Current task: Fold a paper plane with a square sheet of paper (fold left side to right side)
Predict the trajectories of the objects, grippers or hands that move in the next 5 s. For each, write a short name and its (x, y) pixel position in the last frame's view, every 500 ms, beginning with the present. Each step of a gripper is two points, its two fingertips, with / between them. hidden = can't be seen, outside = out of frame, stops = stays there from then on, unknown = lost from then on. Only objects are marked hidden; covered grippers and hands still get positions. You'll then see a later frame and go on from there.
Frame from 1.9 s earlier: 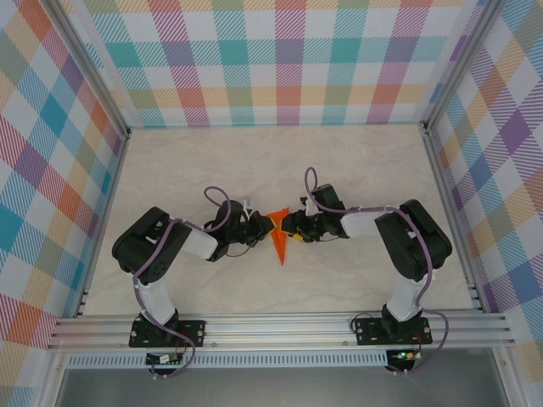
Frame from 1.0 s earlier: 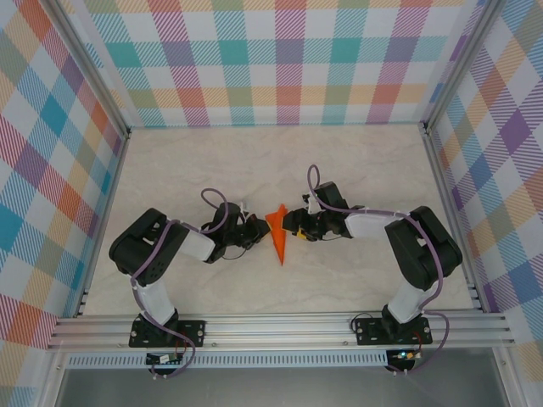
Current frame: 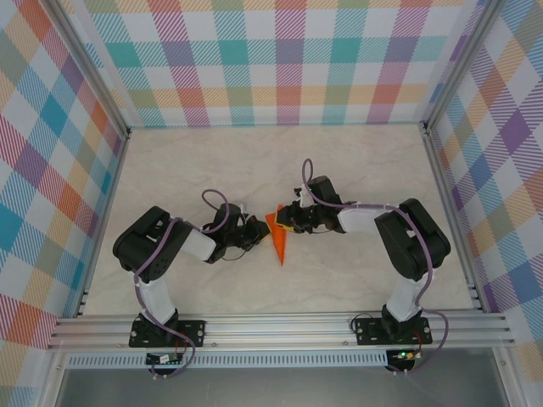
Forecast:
robot's left gripper: (270, 230)/(270, 230) (270, 230)/(270, 230) (270, 230)/(270, 230) (269, 230)/(269, 230) (269, 230)/(269, 230) (268, 230)/(270, 228) (259, 238)/(263, 235) (270, 256)/(277, 252) (278, 254)/(285, 251) (282, 257)/(285, 256) (283, 258)/(285, 257)

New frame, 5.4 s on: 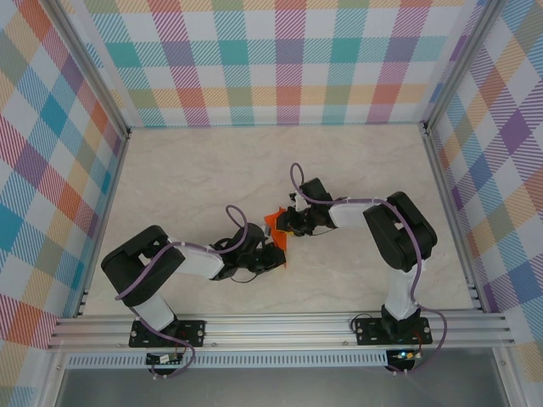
robot's right gripper: (276, 229)/(281, 231) (276, 229)/(281, 231) (276, 229)/(281, 231) (276, 229)/(281, 231) (276, 229)/(281, 231) (276, 229)/(281, 231) (276, 229)/(281, 231) (277, 227)/(282, 229) (277, 209)/(282, 211) (283, 196)/(288, 198) (283, 238)/(286, 239)

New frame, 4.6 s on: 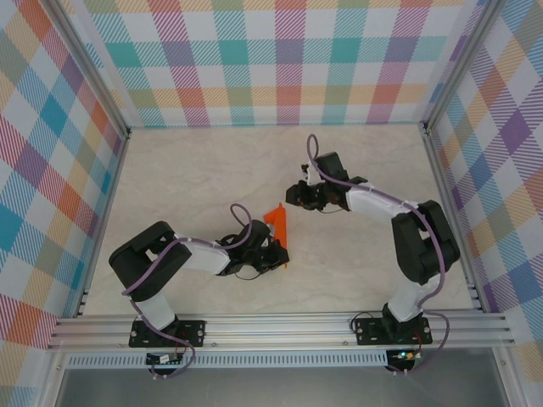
robot's left gripper: (288, 260)/(288, 260) (288, 260)/(288, 260) (288, 260)/(288, 260) (288, 260)/(288, 260) (288, 260)/(288, 260) (288, 260)/(288, 260) (289, 261)/(289, 261) (290, 265)/(290, 265) (287, 273)/(287, 273) (270, 244)/(270, 244) (286, 241)/(286, 241)
robot's right gripper: (285, 201)/(289, 202) (282, 239)/(284, 240) (283, 236)/(286, 237) (275, 219)/(278, 220) (274, 222)/(277, 224) (277, 224)/(280, 225) stops

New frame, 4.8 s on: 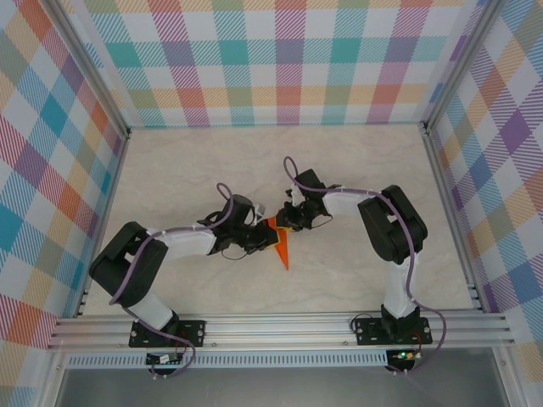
robot's left gripper: (279, 241)/(279, 241) (284, 244)/(284, 244) (283, 245)/(283, 245) (282, 245)/(282, 245) (282, 245)/(282, 245) (282, 245)/(282, 245) (277, 236)/(277, 235) (278, 232)/(279, 231) stops
robot's right gripper: (277, 226)/(281, 227) (277, 226)/(281, 227) (277, 225)/(281, 227) (290, 210)/(295, 212) (289, 252)/(289, 252) (283, 258)/(283, 258) (284, 259)/(284, 259) (284, 257)/(285, 257) (286, 234)/(286, 234) (281, 241)/(281, 241) (279, 252)/(280, 252)

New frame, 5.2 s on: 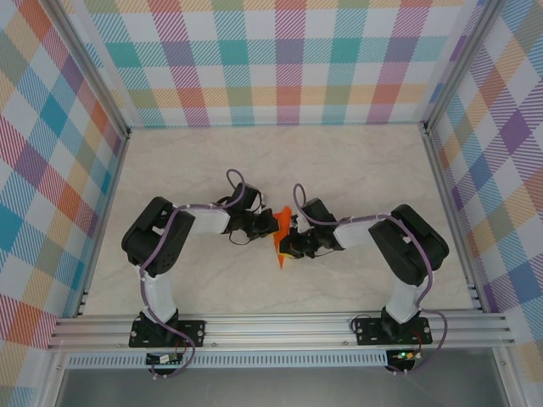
robot's left gripper: (278, 230)/(278, 230) (278, 230)/(278, 230) (278, 230)/(278, 230) (278, 230)/(278, 230) (278, 230)/(278, 230) (278, 230)/(278, 230) (278, 230)/(278, 230) (281, 213)/(286, 211) (245, 194)/(256, 189) (207, 217)/(222, 211) (203, 219)/(219, 213)
robot's right gripper: (278, 253)/(278, 253) (276, 257)/(276, 258) (275, 263)/(276, 263) (276, 275)/(278, 275) (284, 238)/(285, 239) (279, 240)/(281, 241) (274, 260)/(275, 261) (290, 254)/(299, 256) (283, 233)/(306, 232) (281, 235)/(294, 234) (295, 225)/(295, 225)

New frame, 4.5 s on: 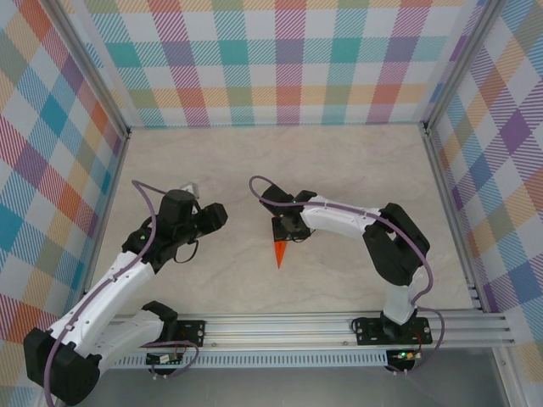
orange paper plane: (282, 231) (291, 233) (300, 236) (305, 237) (305, 237) (302, 231) (289, 197) (289, 184) (289, 190) stops
robot's left gripper: (207, 217)/(222, 211) (203, 219)/(219, 213) (202, 220)/(219, 214) (202, 222)/(222, 214) (202, 221)/(223, 213) (202, 221)/(223, 213) (199, 223)/(223, 215) stops
robot's right gripper: (281, 235)/(294, 234) (294, 224)/(294, 224) (316, 234)/(327, 237) (302, 248)/(318, 249) (296, 253)/(309, 253) (299, 254)/(307, 254) (290, 213)/(292, 213) (290, 196)/(291, 196) (289, 204)/(293, 203) stops

